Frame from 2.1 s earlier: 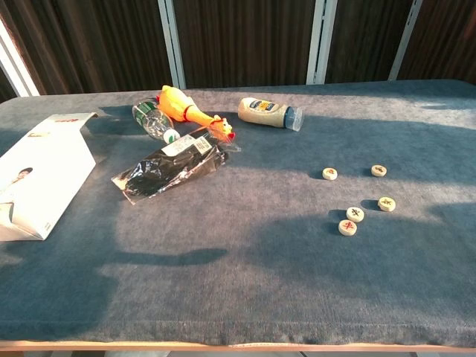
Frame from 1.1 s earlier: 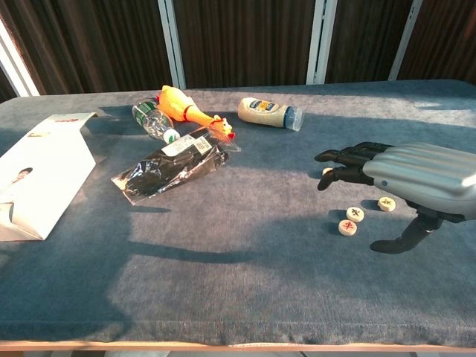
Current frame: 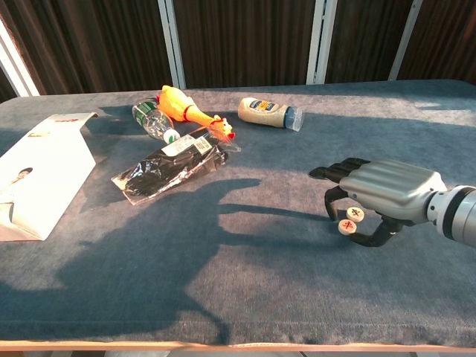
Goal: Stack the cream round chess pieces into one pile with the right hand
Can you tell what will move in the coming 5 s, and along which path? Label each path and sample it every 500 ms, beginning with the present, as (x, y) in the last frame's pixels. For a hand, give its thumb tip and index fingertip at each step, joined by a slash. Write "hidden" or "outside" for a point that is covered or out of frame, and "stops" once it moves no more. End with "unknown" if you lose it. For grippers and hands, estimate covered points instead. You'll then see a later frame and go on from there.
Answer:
cream chess piece with red character: (347, 228) (349, 221) (353, 212) stops
cream chess piece with black character: hidden hidden (387, 204) (387, 204) (387, 204) (387, 204) (386, 203) (381, 200) (363, 203) (358, 205) (358, 205)
right robot hand: (351, 237)/(334, 219) (352, 231)/(340, 216) (356, 221)/(344, 207) (359, 218)/(347, 205) (369, 212)/(349, 191) (394, 209)/(372, 188) (392, 213)/(377, 197) (384, 209)/(372, 194) (367, 211)/(355, 197) (365, 213)/(346, 195) (362, 194)/(344, 173)

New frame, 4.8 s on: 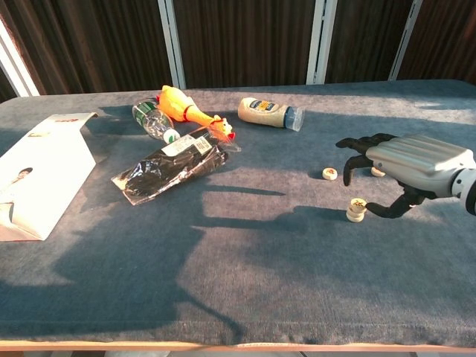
cream chess piece with red character: (329, 174) (329, 174) (329, 174) (329, 174) (337, 174) (349, 183) (359, 197) stops
right robot hand: (367, 206)/(347, 184) (353, 169)/(338, 149) (340, 176)/(329, 160) (332, 181)/(325, 167) (340, 182)/(332, 168) (353, 192)/(343, 177) (364, 206)/(351, 192) (363, 206)/(349, 192) (369, 198)/(350, 179) (381, 172)/(366, 153) (378, 176)/(365, 158)

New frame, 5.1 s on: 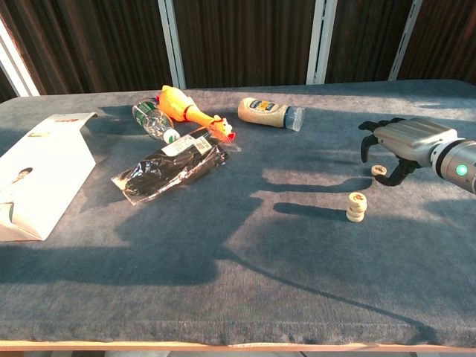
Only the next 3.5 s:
cream chess piece with black character: (379, 171) (379, 171) (374, 166) (363, 164) (361, 187) (358, 192) stops
right robot hand: (376, 178)/(364, 161) (382, 178)/(373, 164) (377, 173)/(369, 160) (368, 173)/(358, 158) (367, 195)/(355, 180) (366, 198)/(351, 183) (371, 194)/(350, 172) outside

